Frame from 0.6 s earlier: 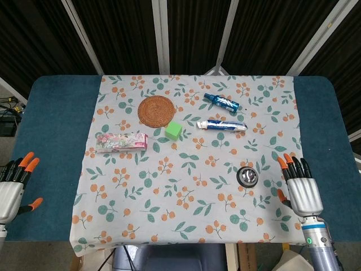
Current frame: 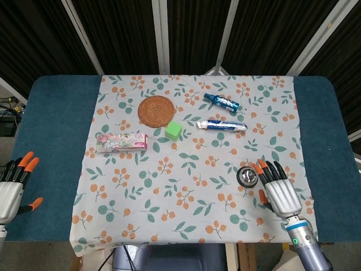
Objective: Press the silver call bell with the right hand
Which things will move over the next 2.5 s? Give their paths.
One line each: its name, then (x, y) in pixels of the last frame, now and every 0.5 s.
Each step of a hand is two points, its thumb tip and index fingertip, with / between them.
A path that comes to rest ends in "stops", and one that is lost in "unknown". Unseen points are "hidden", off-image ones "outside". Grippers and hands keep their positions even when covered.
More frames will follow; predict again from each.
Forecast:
right hand: (261, 191)/(254, 164) (258, 188)/(251, 164) (260, 194)/(251, 170) (260, 196)/(251, 171) (272, 190)/(271, 156) (292, 197)/(295, 163)

